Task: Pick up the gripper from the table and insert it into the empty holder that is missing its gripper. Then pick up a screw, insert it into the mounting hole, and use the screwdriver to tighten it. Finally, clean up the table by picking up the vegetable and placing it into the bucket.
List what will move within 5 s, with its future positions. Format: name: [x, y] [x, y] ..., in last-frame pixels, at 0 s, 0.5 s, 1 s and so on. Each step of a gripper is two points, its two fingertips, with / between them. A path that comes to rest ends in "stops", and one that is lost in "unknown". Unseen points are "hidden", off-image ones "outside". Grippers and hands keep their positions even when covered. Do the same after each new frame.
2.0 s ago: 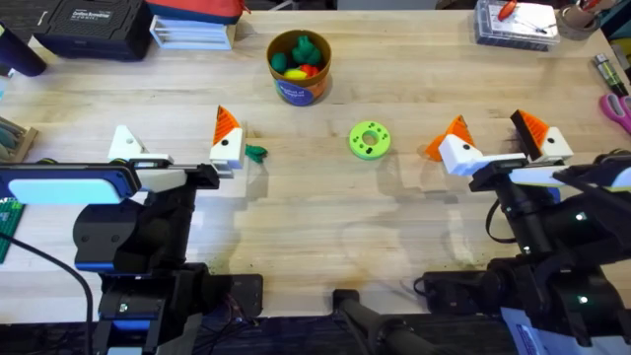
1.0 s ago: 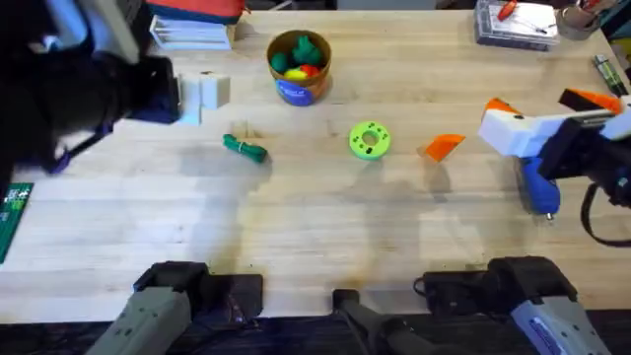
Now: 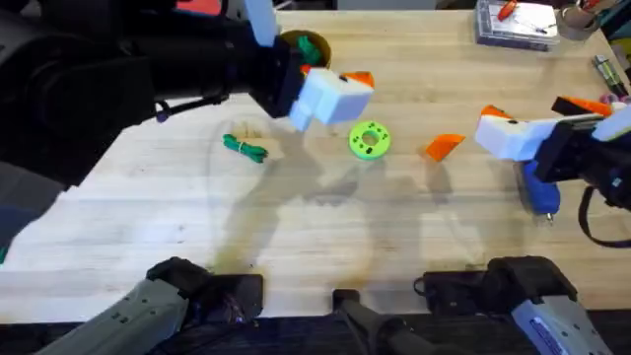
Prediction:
left gripper: [304, 67]/[372, 73] [286, 79]/[366, 140] [266, 114]/[350, 179] [269, 136]/[346, 194] [284, 149]/[352, 214] [286, 150]/[354, 218] [285, 149]/[353, 216] [288, 150]/[354, 222] stops
right gripper: [487, 106]/[557, 98] [487, 106]/[557, 98] [487, 106]/[557, 98] [487, 106]/[557, 98] [487, 106]/[557, 98] [484, 110]/[552, 103] [479, 115]/[546, 109] [455, 139]/[500, 129] [439, 156]/[471, 138] [441, 155]/[459, 137] [442, 147]/[449, 140]

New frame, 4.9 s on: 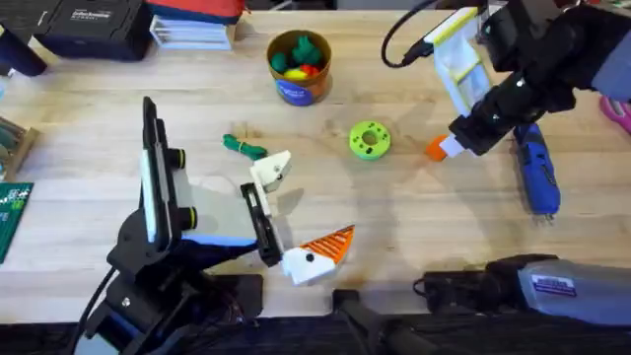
orange gripper finger: [444, 147] [423, 139] [391, 142] [352, 153] [329, 162] [311, 170] [305, 170] [301, 168] [297, 166] [292, 165] [285, 162]
left gripper: [290, 151]/[355, 225] [290, 151]/[355, 225] [290, 151]/[355, 225] [290, 151]/[355, 225] [289, 151]/[355, 225] [289, 151]/[355, 225] [286, 149]/[353, 219] [282, 147]/[351, 213] [278, 145]/[349, 206] stops
right gripper: [447, 149]/[454, 141] [425, 141]/[430, 135] [398, 144]/[401, 143] [367, 154]/[370, 161] [347, 161]/[350, 169] [330, 166]/[334, 175] [323, 167]/[327, 175] [319, 165]/[322, 173] [314, 164]/[317, 172] [307, 162]/[312, 170] [297, 160]/[302, 168]

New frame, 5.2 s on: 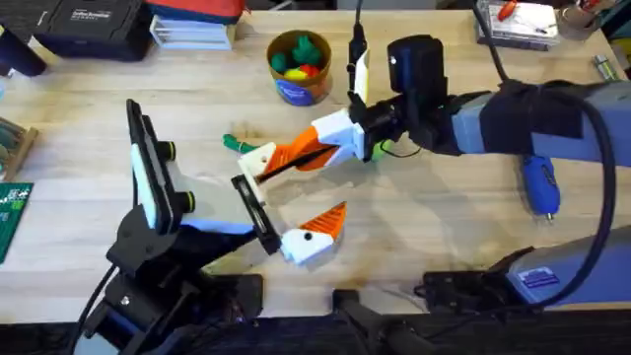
orange gripper finger: [282, 160] [282, 160] [282, 160] [282, 160] [293, 168] stops
left gripper: [275, 143]/[346, 201] [287, 146]/[346, 201] [299, 148]/[347, 202] [312, 151]/[347, 202] [325, 164]/[354, 223] stops
right gripper: [292, 159]/[297, 167] [287, 156]/[295, 166] [281, 153]/[294, 166] [276, 150]/[293, 166] [275, 141]/[296, 163] [286, 128]/[298, 151] [318, 98]/[334, 123] [339, 138]/[358, 129] [354, 162]/[372, 135] [358, 162]/[374, 139] [363, 162]/[376, 144]

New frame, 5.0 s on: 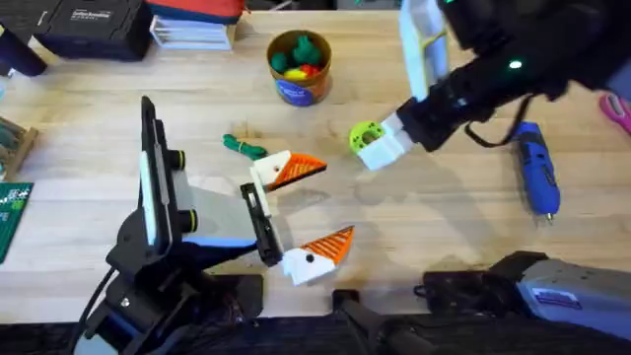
right gripper: [363, 162]/[376, 144] [361, 161]/[373, 145] [359, 161]/[371, 147] [366, 154]/[372, 148] [367, 153]/[371, 149] [371, 142]/[375, 138] [361, 125]/[365, 122] [322, 123]/[327, 120] [289, 147]/[294, 144] [279, 165]/[284, 162] [277, 169]/[281, 166]

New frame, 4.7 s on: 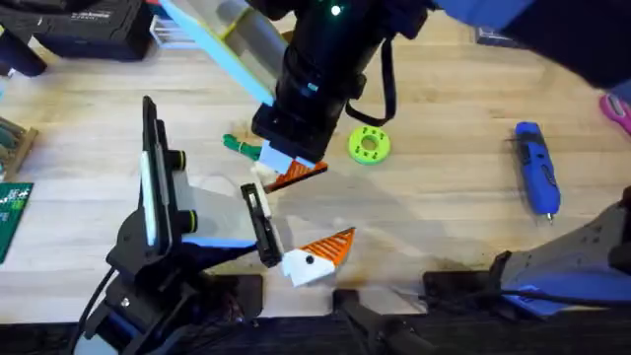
right gripper: [277, 168]/[282, 165] [276, 169]/[281, 166] [275, 171]/[280, 168] [275, 172]/[280, 169] [275, 171]/[280, 168] [275, 171]/[280, 168] [277, 174]/[282, 171] [277, 176]/[282, 173] [279, 186]/[297, 158] [323, 179]/[349, 144] [381, 191]/[413, 145]

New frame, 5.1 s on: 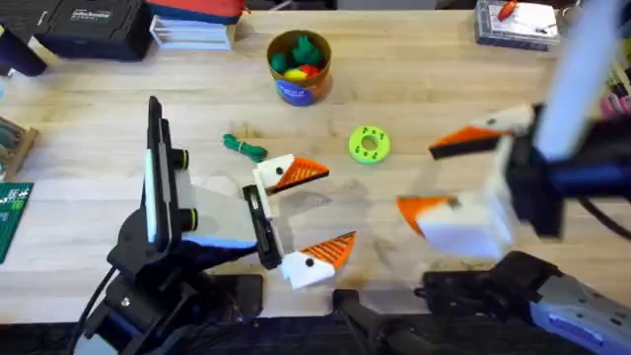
orange gripper finger: [298, 173] [298, 173] [312, 198] stops
small black screw: [279, 171] [279, 171] [288, 199] stops
blue electric screwdriver: hidden [538, 170] [538, 170] [538, 170] [538, 170] [538, 170] [538, 170] [538, 170] [533, 170] [562, 141] [588, 96]
left gripper: [329, 173]/[356, 231] [329, 173]/[356, 231] [340, 196]/[341, 199] stops
right gripper: [397, 199]/[430, 150] [414, 255]/[427, 183] [413, 253]/[426, 182] [425, 169]/[467, 142] [461, 135]/[518, 127] [514, 135]/[577, 129] [508, 149]/[560, 151] [503, 153]/[551, 156] [515, 151]/[548, 156] [546, 121]/[581, 130] [584, 65]/[619, 77]

